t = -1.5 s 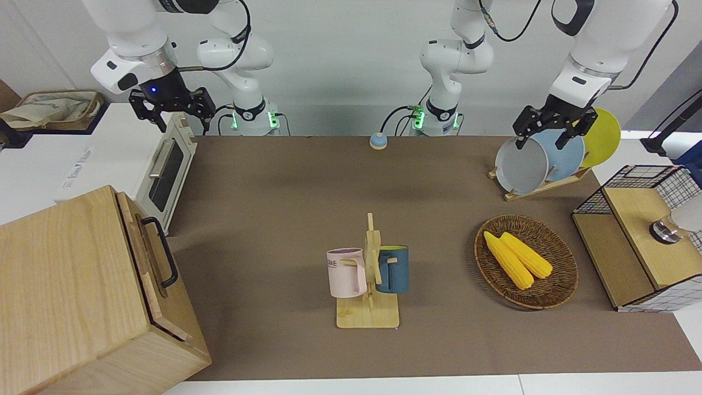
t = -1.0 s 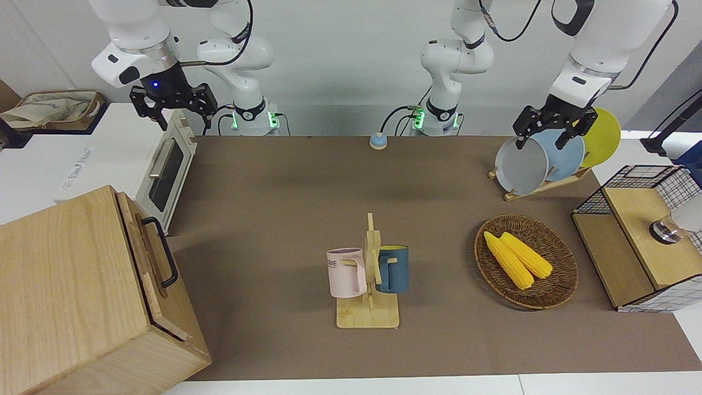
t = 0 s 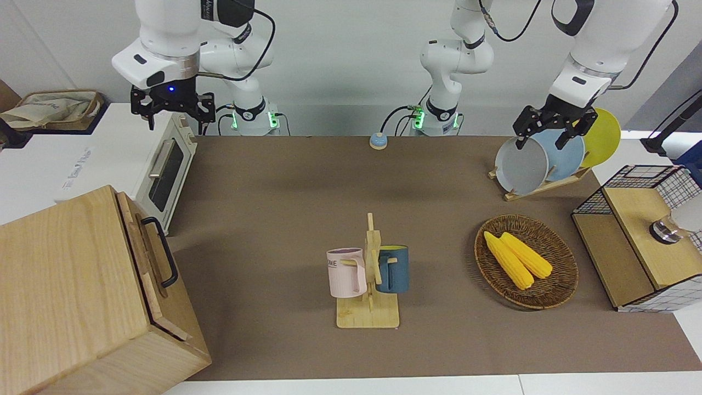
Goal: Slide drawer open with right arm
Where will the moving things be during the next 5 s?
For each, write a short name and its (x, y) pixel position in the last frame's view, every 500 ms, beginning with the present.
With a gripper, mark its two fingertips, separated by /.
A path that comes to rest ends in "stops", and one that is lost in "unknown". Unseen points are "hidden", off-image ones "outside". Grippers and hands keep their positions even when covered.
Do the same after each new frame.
wooden drawer with black handle: (86, 294) (86, 294) (86, 294) (86, 294) (86, 294) (86, 294) (86, 294) (86, 294) (95, 290) (111, 283) (129, 275)
left gripper: (151, 128)/(201, 132) (152, 147)/(199, 156) (153, 166)/(198, 181) (157, 186)/(197, 206) (166, 203)/(198, 223) (163, 219)/(190, 239) (158, 238)/(175, 255) (156, 245)/(163, 253) (161, 243)/(166, 248) (177, 237)/(181, 241) (195, 229)/(200, 233)

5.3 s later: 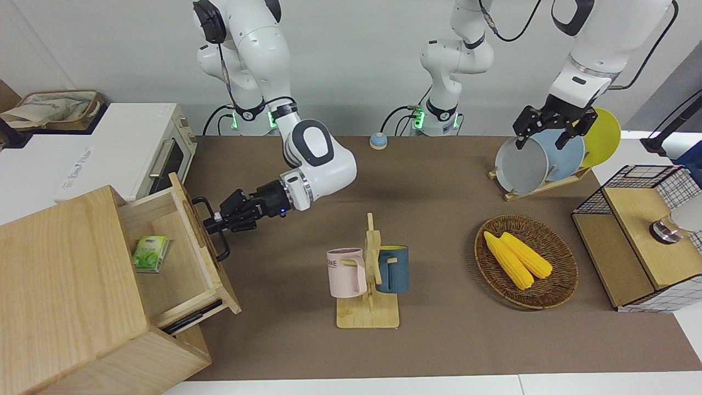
wooden drawer with black handle: (138, 271) (163, 260) (188, 250) (204, 243) stops
small green packet: (149, 253) (174, 242) (200, 230) (216, 223) stops
left gripper: (205, 225)/(209, 229) (230, 213)/(234, 218) (255, 202)/(259, 207) (270, 194)/(274, 200) (272, 193)/(276, 199) (275, 183)/(280, 198) (281, 175)/(287, 198) (281, 163)/(298, 184) (276, 153)/(304, 170) (263, 150)/(297, 163) (250, 147)/(290, 155)

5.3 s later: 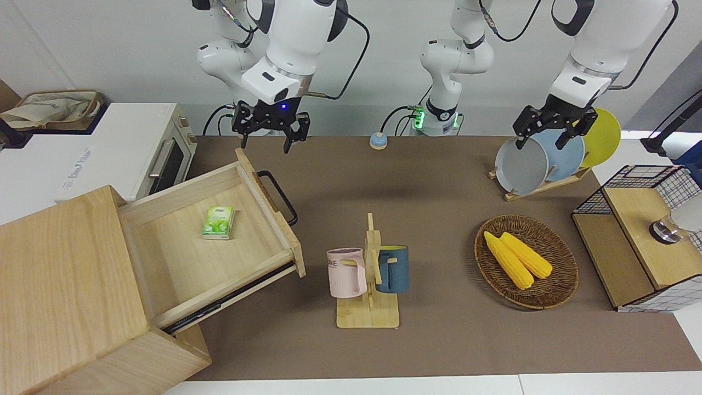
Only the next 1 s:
left gripper: (244, 146)/(286, 151) (204, 151)/(248, 154) (165, 155)/(209, 157)

